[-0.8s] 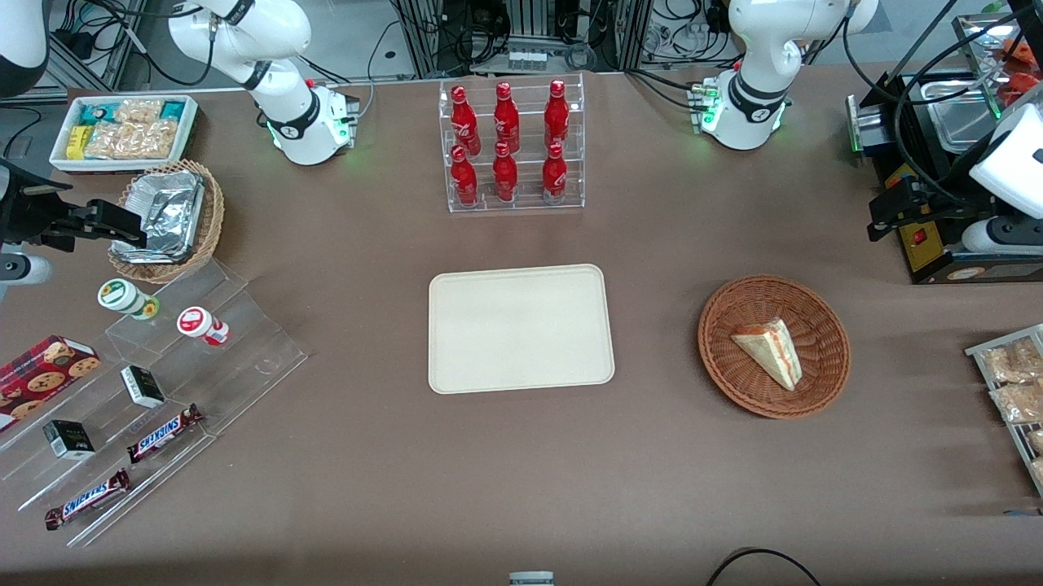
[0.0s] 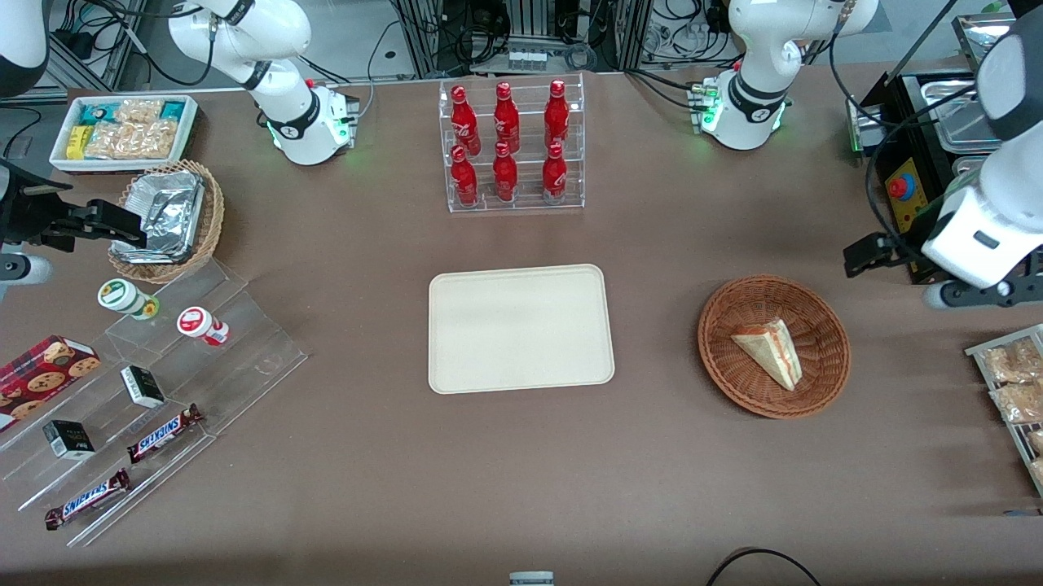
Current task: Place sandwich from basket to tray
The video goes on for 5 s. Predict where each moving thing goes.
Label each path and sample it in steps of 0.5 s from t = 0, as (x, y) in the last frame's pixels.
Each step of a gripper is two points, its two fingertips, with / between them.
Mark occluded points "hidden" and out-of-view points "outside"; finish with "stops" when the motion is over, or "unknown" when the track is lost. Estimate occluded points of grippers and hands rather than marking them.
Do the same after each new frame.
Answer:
gripper: (852, 269)/(918, 263) (835, 299)/(890, 281) (844, 309)/(886, 275) (830, 321)/(866, 286) (798, 333)/(830, 302) (775, 345)/(806, 315) (761, 340)/(792, 310) (761, 342)/(791, 312) (758, 349)/(785, 321) (768, 344)/(777, 334) (782, 336)/(788, 330)

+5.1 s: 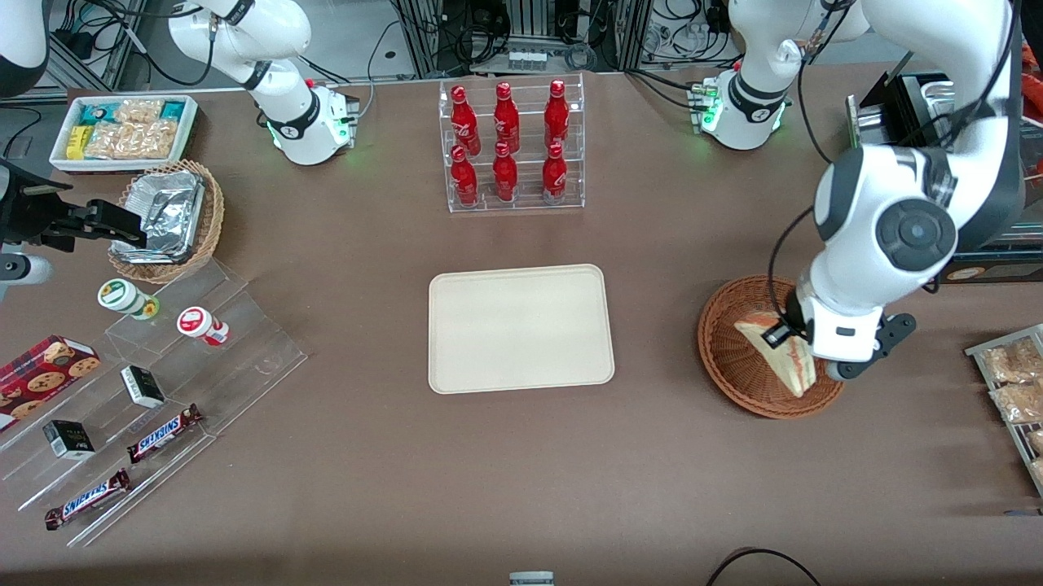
triangular sandwich: (782, 352) (660, 339) (546, 322) (521, 317) (516, 314) stops
gripper: (776, 335)/(783, 329) (654, 308)/(662, 305) (539, 294)/(547, 292) (516, 294)/(523, 293) (510, 294)/(517, 293) (502, 297)/(522, 295) (475, 293)/(522, 288) (546, 272)/(603, 259) (678, 267)/(739, 253) (805, 262)/(869, 254) (874, 254)/(941, 251)

